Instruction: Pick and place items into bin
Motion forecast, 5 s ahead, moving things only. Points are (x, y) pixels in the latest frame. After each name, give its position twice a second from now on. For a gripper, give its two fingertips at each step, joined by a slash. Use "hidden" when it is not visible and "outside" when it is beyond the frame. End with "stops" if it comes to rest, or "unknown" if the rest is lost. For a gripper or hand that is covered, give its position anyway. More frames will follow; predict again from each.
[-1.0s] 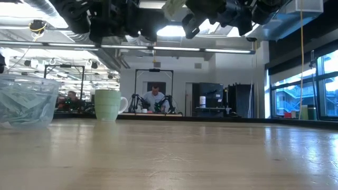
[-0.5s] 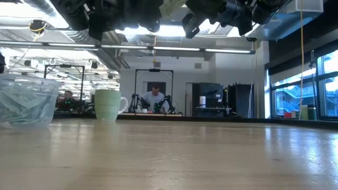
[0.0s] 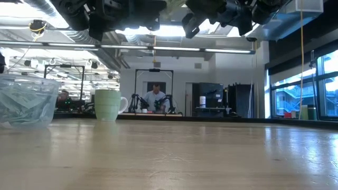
pale green tea bag wrapper: (173, 5) (172, 9) (126, 36) (61, 56) (30, 75) (22, 97) (22, 102) stops
robot's left gripper: (165, 4)/(165, 4) (162, 10)/(162, 10) (125, 34)/(125, 34) (61, 49)/(61, 49) (30, 66)/(30, 65) (28, 81)/(26, 79) (93, 32)/(90, 27) (100, 2)/outside (94, 24)/(94, 22) (93, 28)/(92, 25) (97, 46)/(96, 44)
robot's right gripper: outside outside/(178, 7) (187, 29)/(181, 40) (186, 37)/(182, 47) (185, 42)/(182, 51) (185, 42)/(182, 51) (183, 39)/(181, 48) (194, 44)/(192, 51) (213, 41)/(211, 47) (232, 36)/(230, 43) (245, 43)/(242, 49)

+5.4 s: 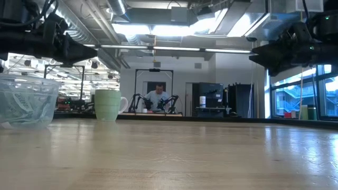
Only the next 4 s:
robot's right gripper: (251, 51)/(248, 57) (252, 50)/(249, 56) (261, 42)/(258, 49) (261, 51)/(258, 58) stops

